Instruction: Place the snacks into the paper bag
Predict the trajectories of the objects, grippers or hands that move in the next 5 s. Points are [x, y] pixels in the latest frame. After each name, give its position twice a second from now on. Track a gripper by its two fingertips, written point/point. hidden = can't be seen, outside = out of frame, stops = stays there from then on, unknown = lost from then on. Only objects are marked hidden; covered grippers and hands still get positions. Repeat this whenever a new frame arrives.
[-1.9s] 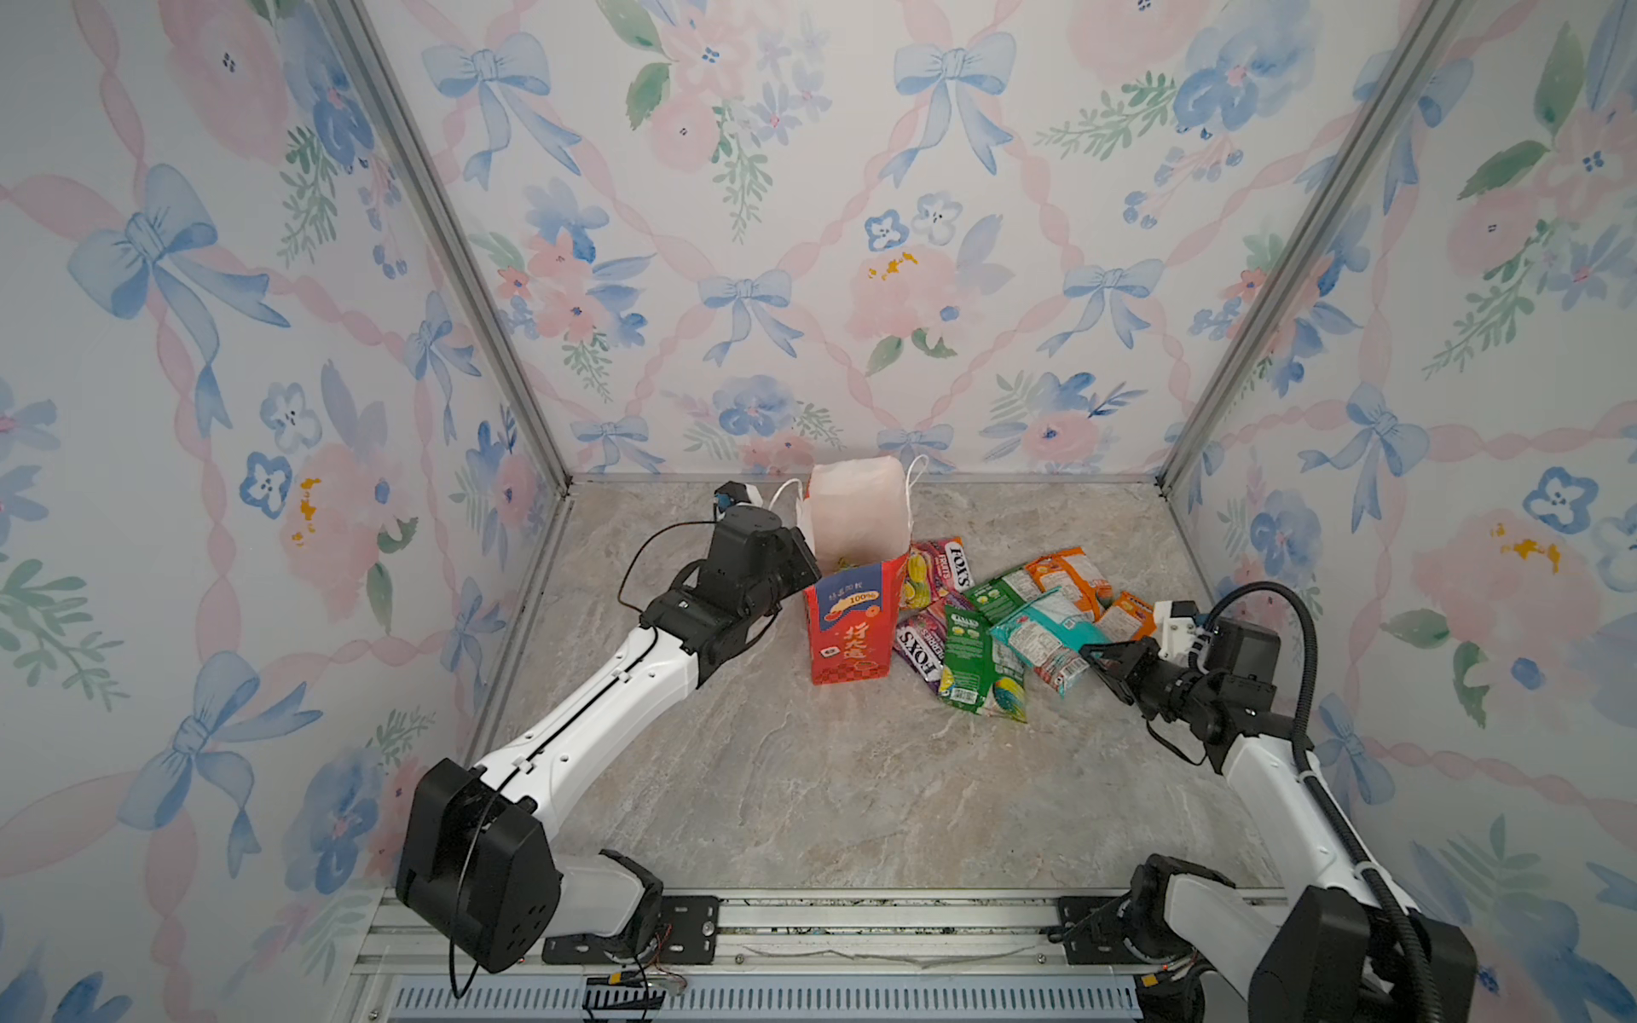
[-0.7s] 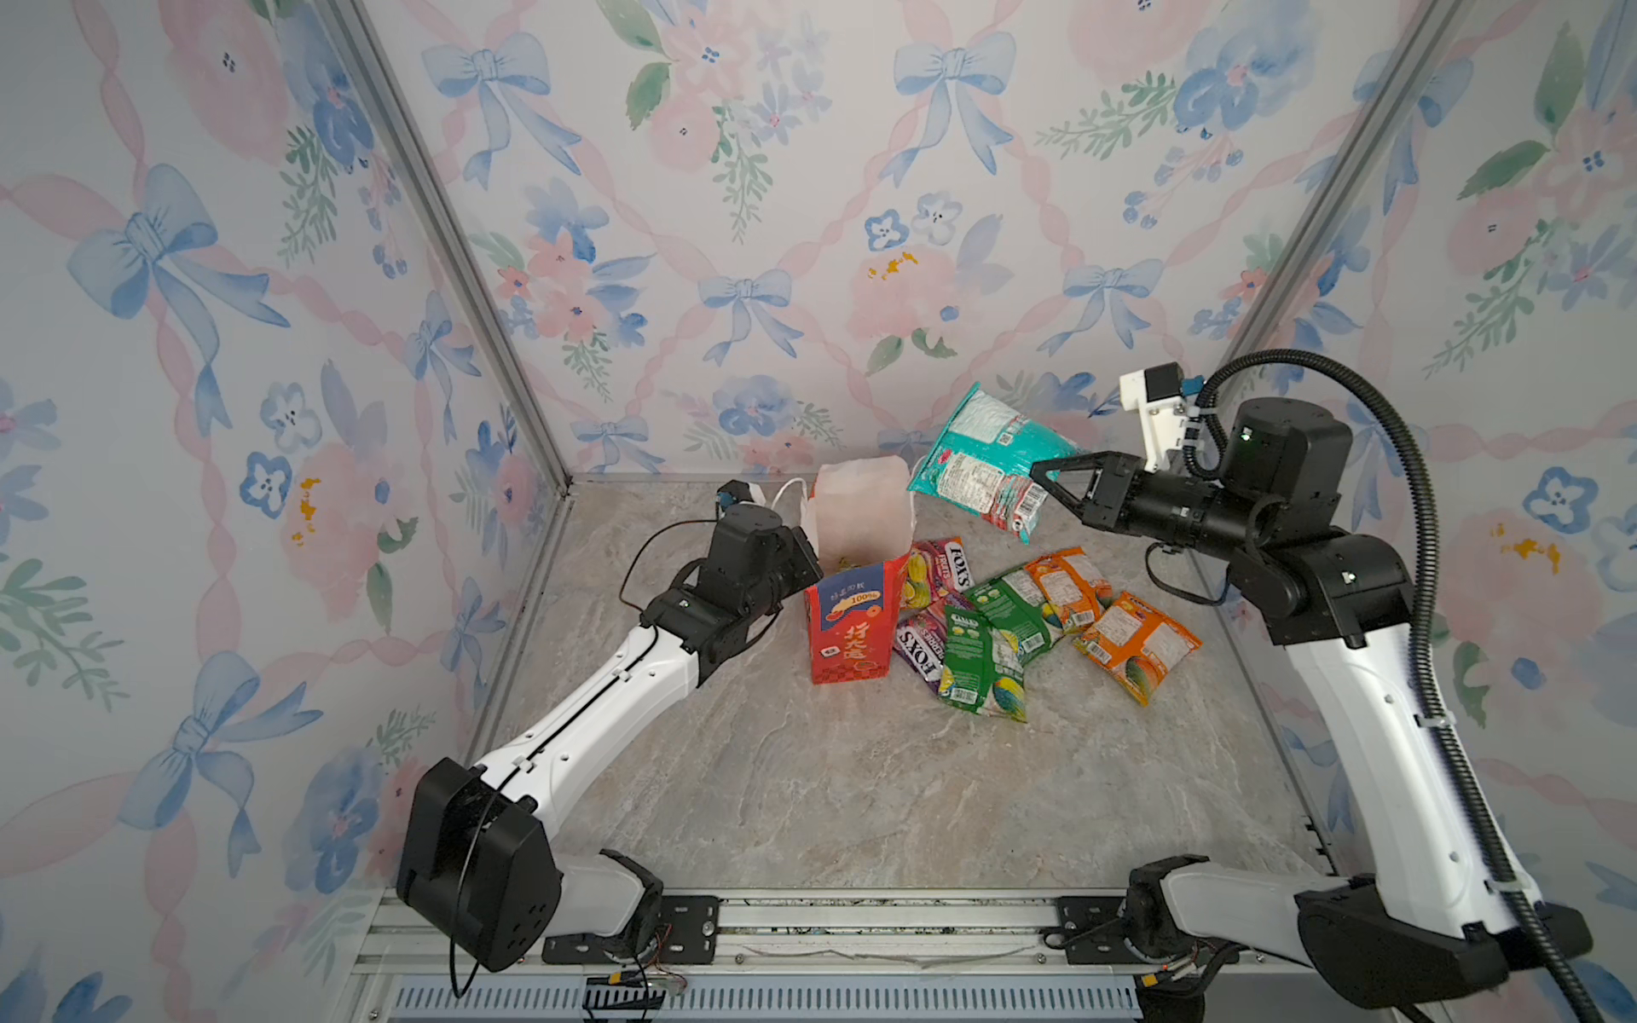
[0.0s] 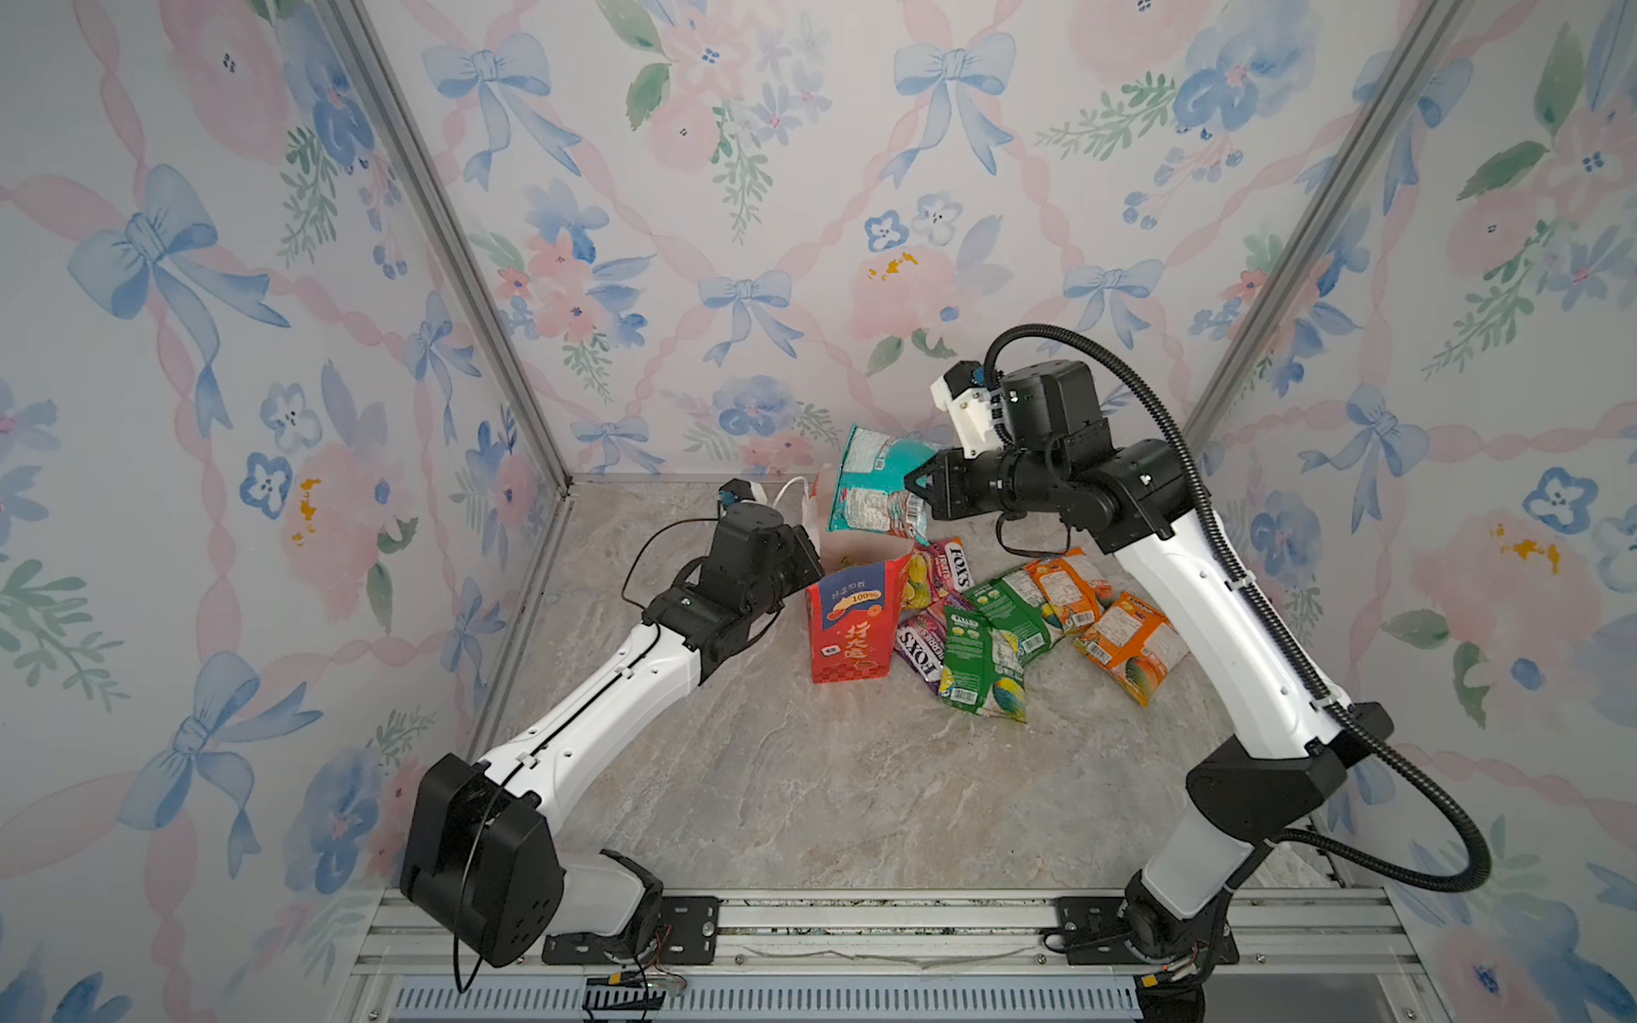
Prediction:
teal snack pouch: [885, 486] [883, 488] [875, 511] [869, 516] [864, 532] [864, 533] [863, 523] [860, 521] [857, 527] [859, 533] [858, 541]
robot's right gripper: [909, 480]/[913, 479] [903, 485]/[907, 484] [890, 502]/[894, 501] [883, 501]/[887, 500] [870, 519]/[874, 518] [870, 522]/[873, 521] [873, 506]/[877, 505] [872, 505]/[876, 505] [865, 512]/[869, 513] [871, 497]/[875, 498] [858, 523]/[862, 523]

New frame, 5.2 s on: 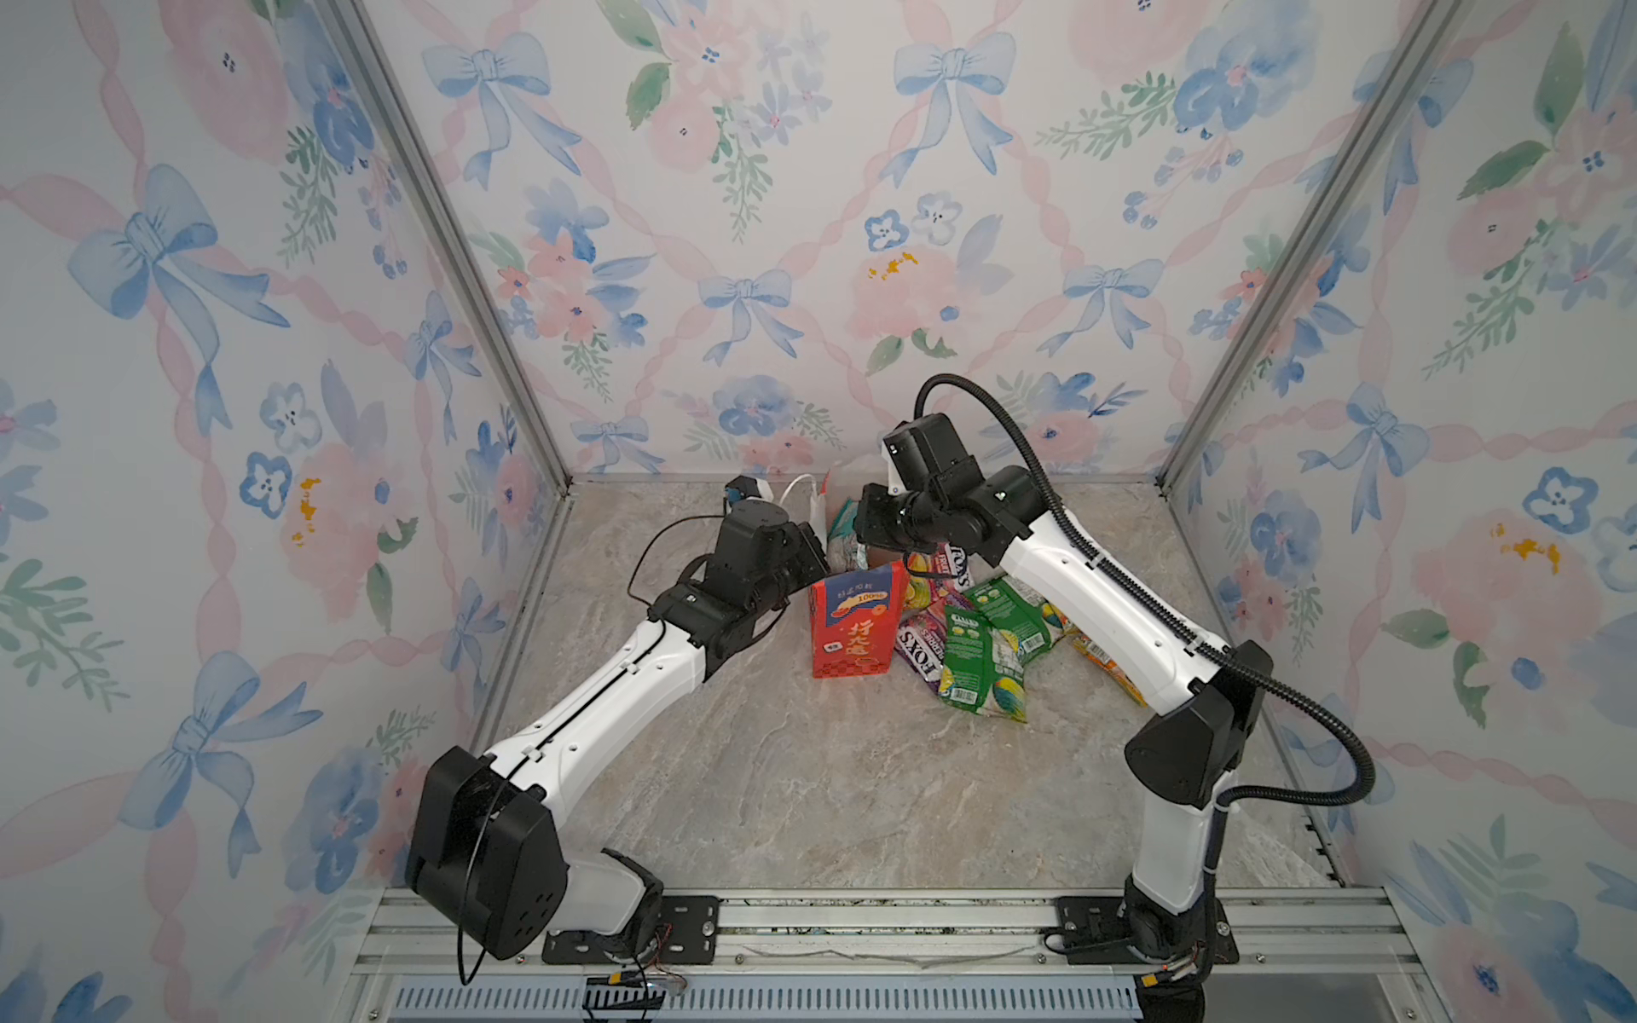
robot's right gripper: [854, 523]/[862, 525] [841, 519]/[865, 524] [878, 516]/[916, 512] [946, 609]/[987, 607] [952, 674]/[1005, 659] [927, 705]/[982, 678] [926, 720]/[980, 692] [934, 725]/[988, 701] [951, 722]/[1002, 696] stops

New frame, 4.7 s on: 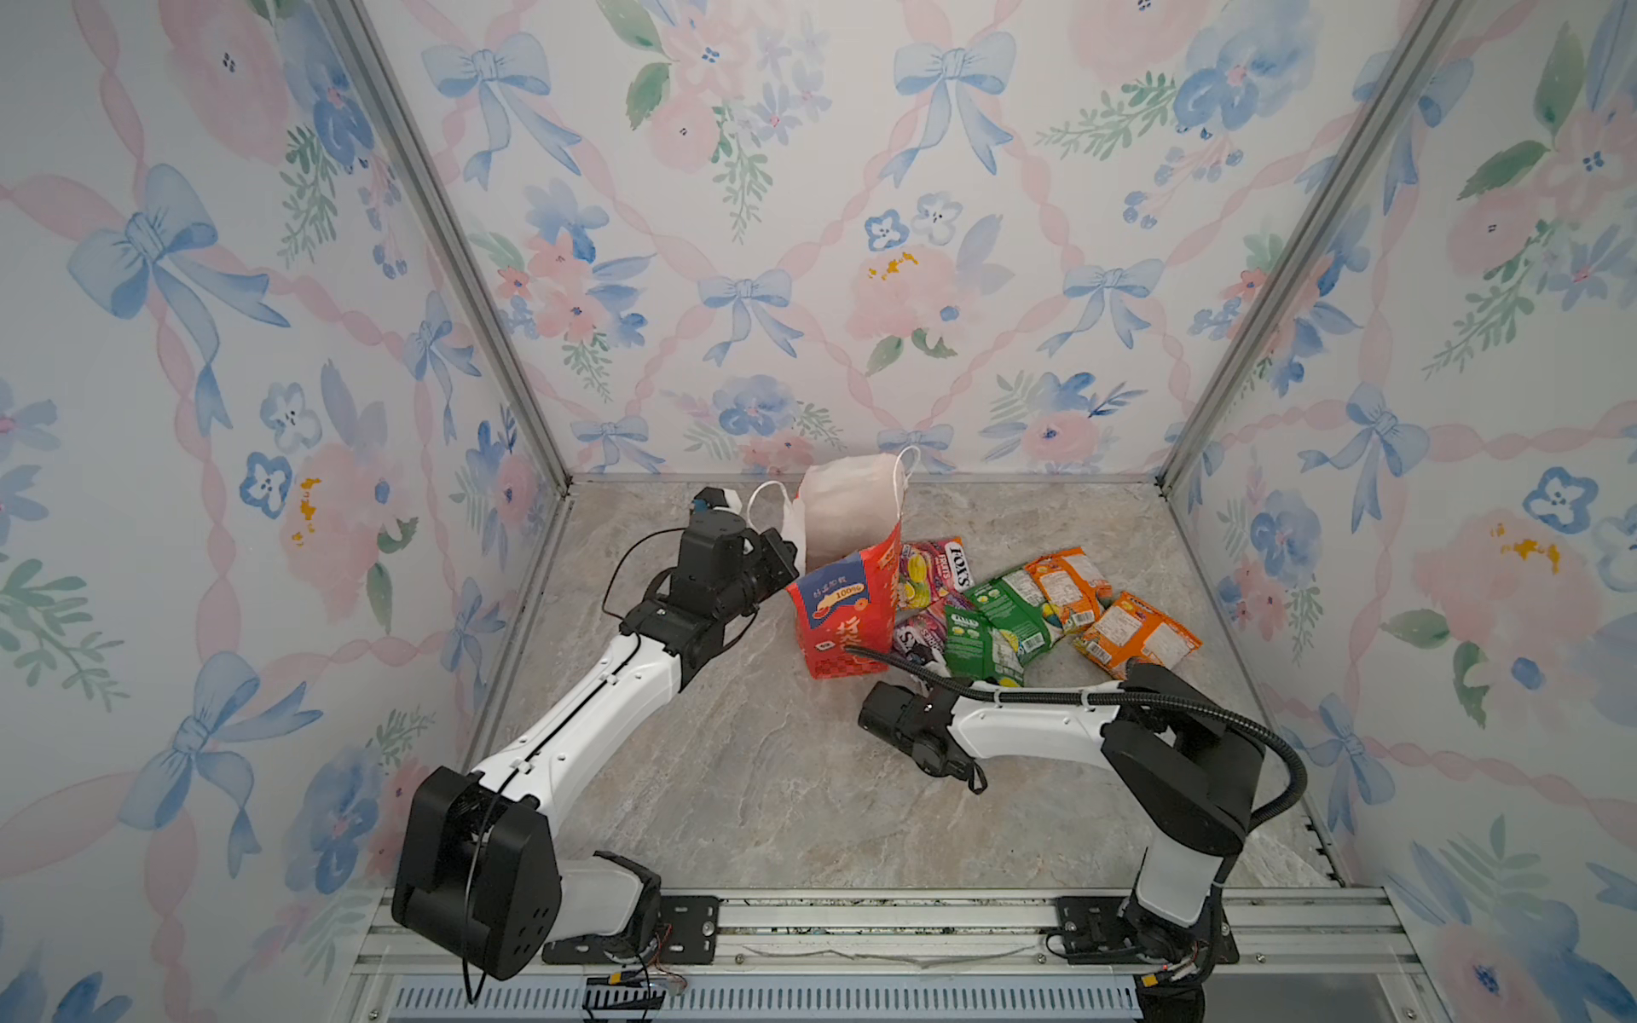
green and yellow candy pouch: [982, 662] [982, 660] [985, 660] [985, 660] [986, 660] [987, 658] [990, 656] [1002, 660] [1014, 648] [1033, 610] [1045, 542]
robot's right gripper: [956, 719]/[1004, 692] [961, 709]/[1008, 684] [968, 703]/[1015, 679] [974, 701]/[1003, 685] [978, 702]/[996, 692] [989, 696]/[993, 694] [990, 691]/[993, 689] [997, 682]/[1000, 682] [1010, 671]/[1011, 671] [1037, 635]/[1039, 635] [1059, 575]/[1061, 576]

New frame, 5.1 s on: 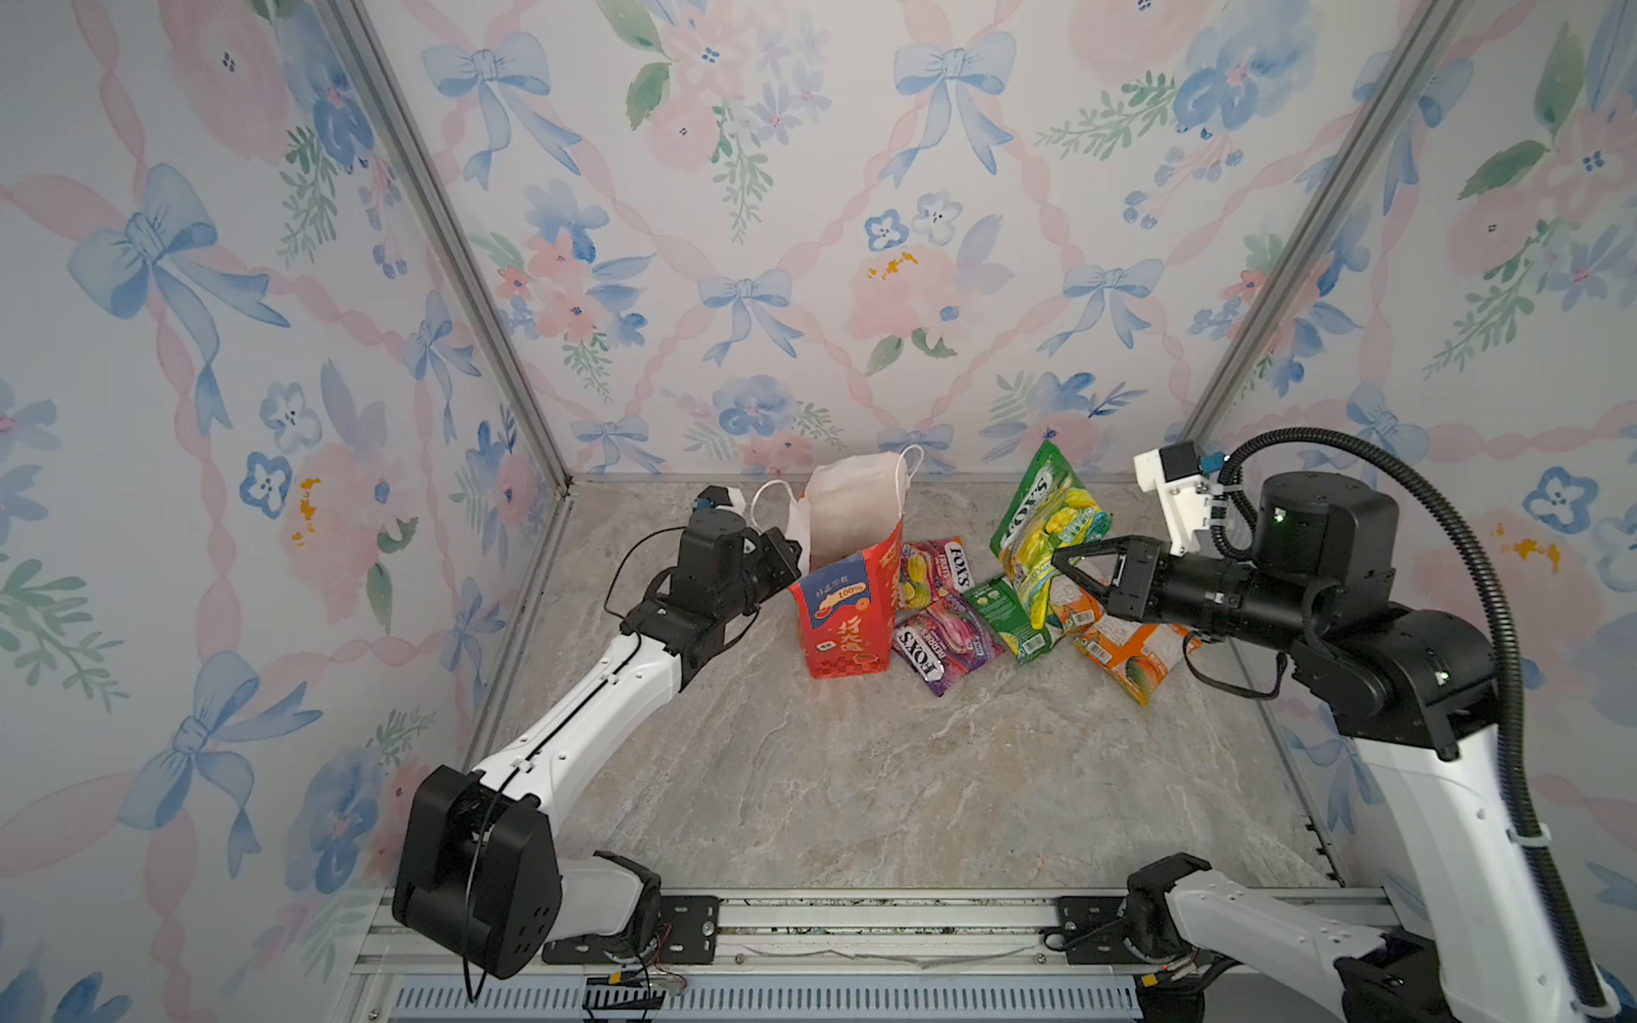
green and yellow candy pouch: [1046, 527] [959, 430] [907, 443] [880, 467] [875, 479] [875, 482] [876, 487] [877, 492] [875, 496] [877, 498] [885, 507]
robot's right gripper: [1056, 555]/[1057, 556] [970, 462]/[971, 462] [907, 453]/[908, 453] [873, 485]/[875, 485] [864, 494]/[866, 494] [865, 491]/[867, 491] [868, 491]/[870, 491] [865, 494]/[866, 494] [861, 497]/[862, 497] [864, 508]/[865, 508] [881, 527]/[882, 527]

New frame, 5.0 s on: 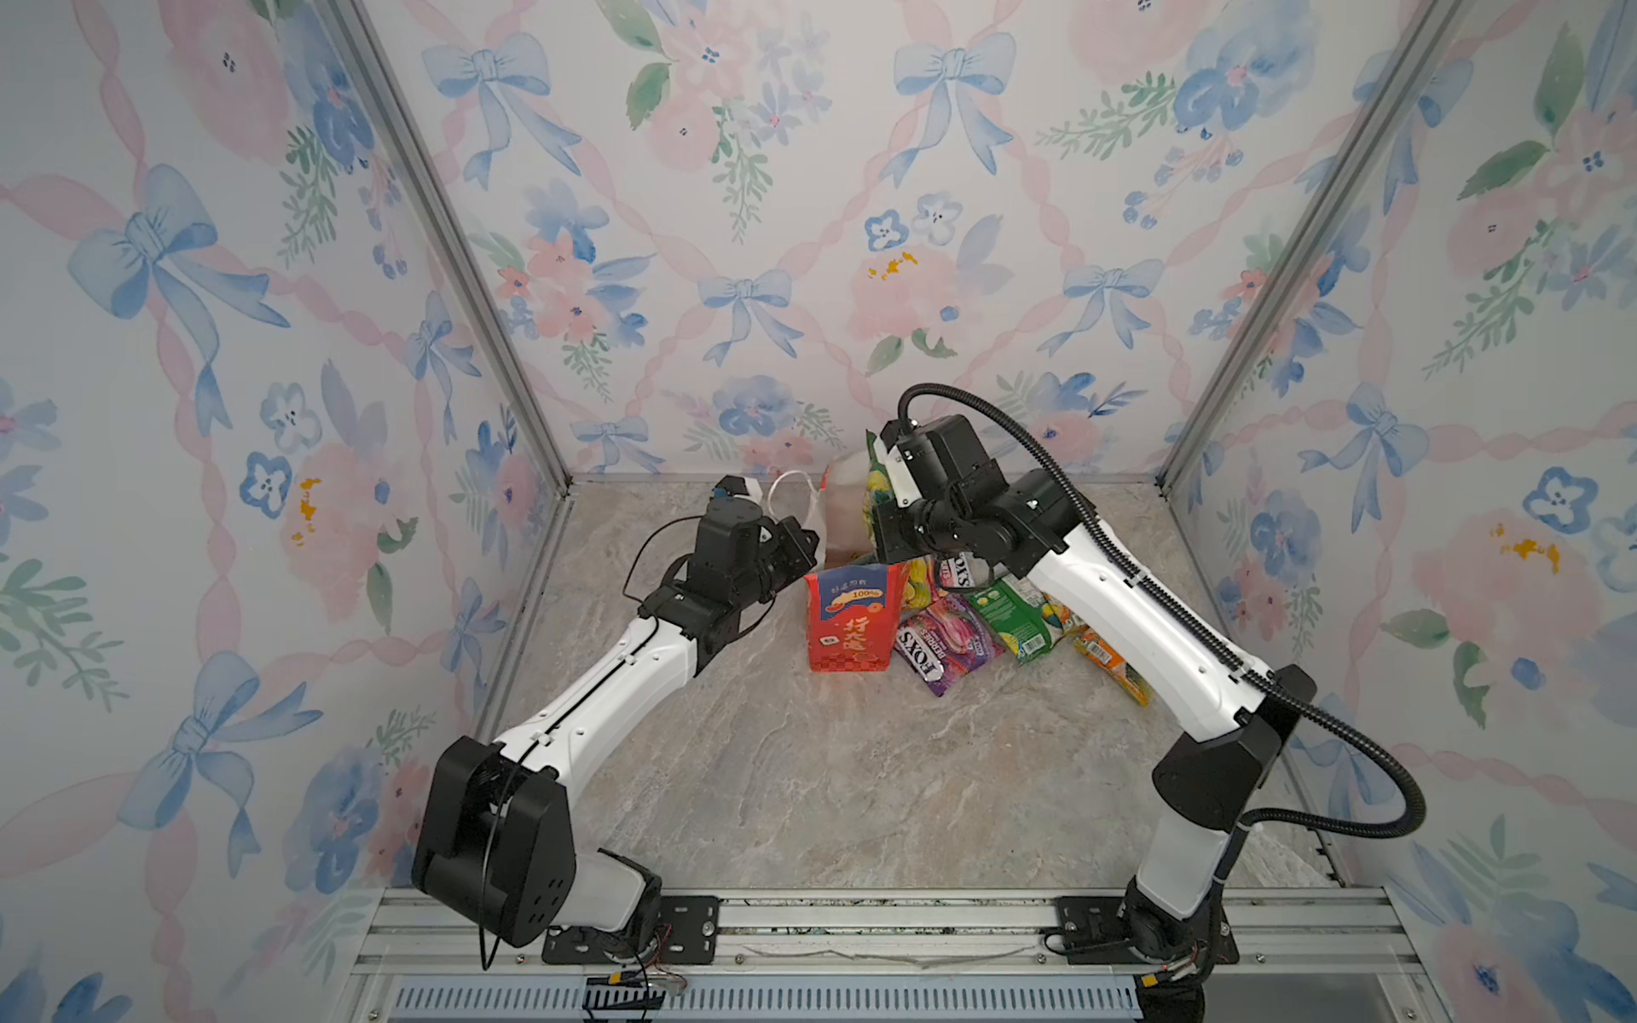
green and yellow candy pouch: [885, 506] [882, 515] [877, 526] [877, 543] stops
robot's right gripper: [879, 527]/[880, 526] [888, 544]/[890, 543] [891, 544]/[892, 544] [885, 547]/[886, 547] [872, 544]/[888, 542] [904, 512]/[931, 508] [1093, 540]/[1121, 557] [1161, 620]/[1182, 659] [1176, 646]/[1191, 697] [1169, 683]/[1172, 738] [1149, 682]/[1152, 737]

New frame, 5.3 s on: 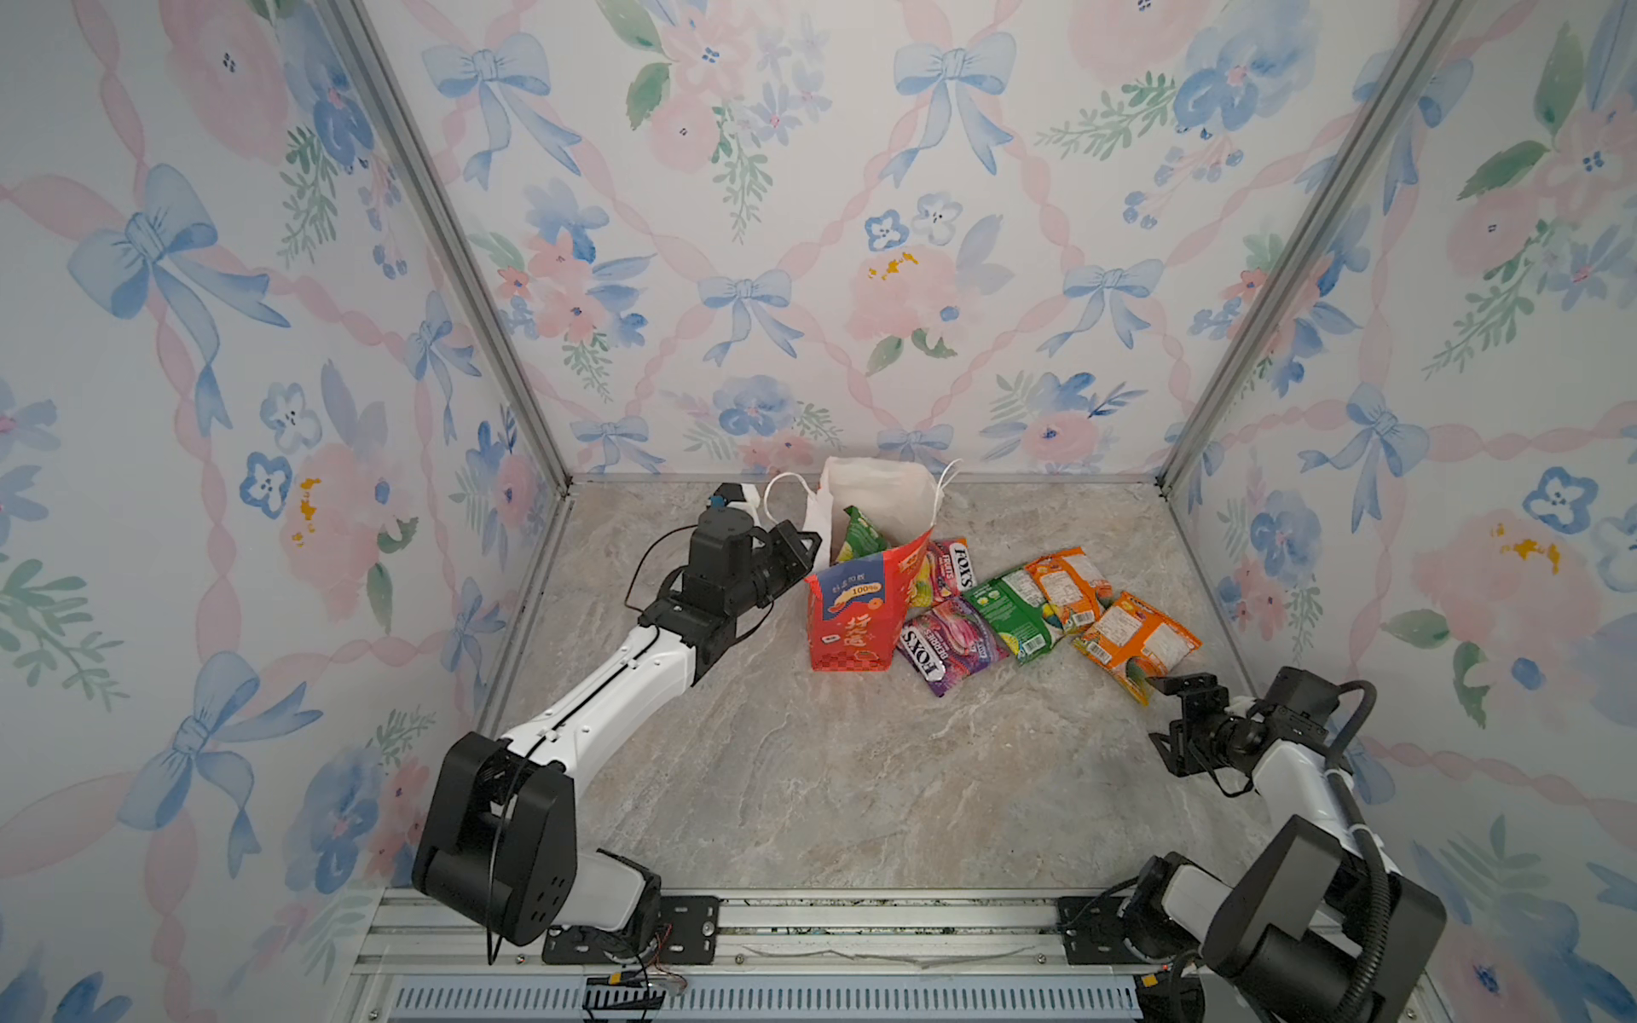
orange snack pouch: [1136, 644] [1136, 644] [1136, 644] [1136, 644] [1136, 643] [1137, 641] [1139, 638] [1144, 638] [1152, 642] [1168, 629] [1197, 591]
robot's right gripper: [1148, 681]/[1151, 734] [1149, 678]/[1152, 731] [1147, 676]/[1149, 726] [1138, 665]/[1142, 712] [1141, 654]/[1142, 700] [1135, 651]/[1138, 689] [1133, 659]/[1136, 685] [1132, 672]/[1133, 680] [1135, 676]/[1135, 680] [1162, 653]/[1163, 656] [1197, 598]/[1198, 600]

